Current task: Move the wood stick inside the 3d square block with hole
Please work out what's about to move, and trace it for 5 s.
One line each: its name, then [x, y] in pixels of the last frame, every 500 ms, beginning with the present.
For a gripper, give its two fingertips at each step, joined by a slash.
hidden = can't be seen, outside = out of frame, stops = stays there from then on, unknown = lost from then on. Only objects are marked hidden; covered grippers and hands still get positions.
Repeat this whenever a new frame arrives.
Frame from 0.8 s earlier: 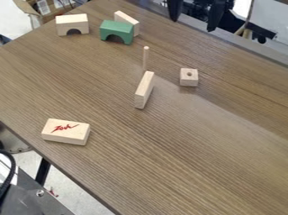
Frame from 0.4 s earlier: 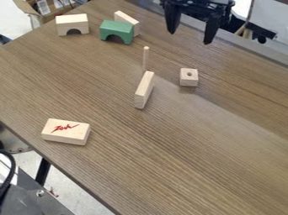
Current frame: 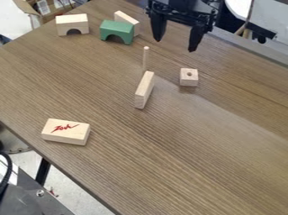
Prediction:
wooden stick: [146, 58] [146, 58] [146, 58] [146, 58] [146, 58] [146, 57] [149, 48] [162, 45] [181, 47] [185, 53] [186, 58]
black robot gripper: [158, 41]/[191, 52] [148, 40]/[180, 50] [139, 39]/[170, 48] [131, 41]/[161, 50] [138, 50]/[154, 55] [143, 50]/[150, 53] [146, 42]/[153, 44] [159, 39]/[166, 41] [179, 40]/[186, 43] [183, 46]/[191, 49] [185, 51]/[192, 54]

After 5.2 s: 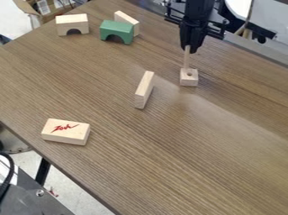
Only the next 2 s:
wooden stick: [187, 58] [191, 59] [190, 60] [189, 63] [189, 64]
black robot gripper: [185, 51]/[192, 54] [189, 52]/[196, 55] [189, 54]/[196, 57] [187, 56]/[195, 59] [187, 57]/[194, 60]

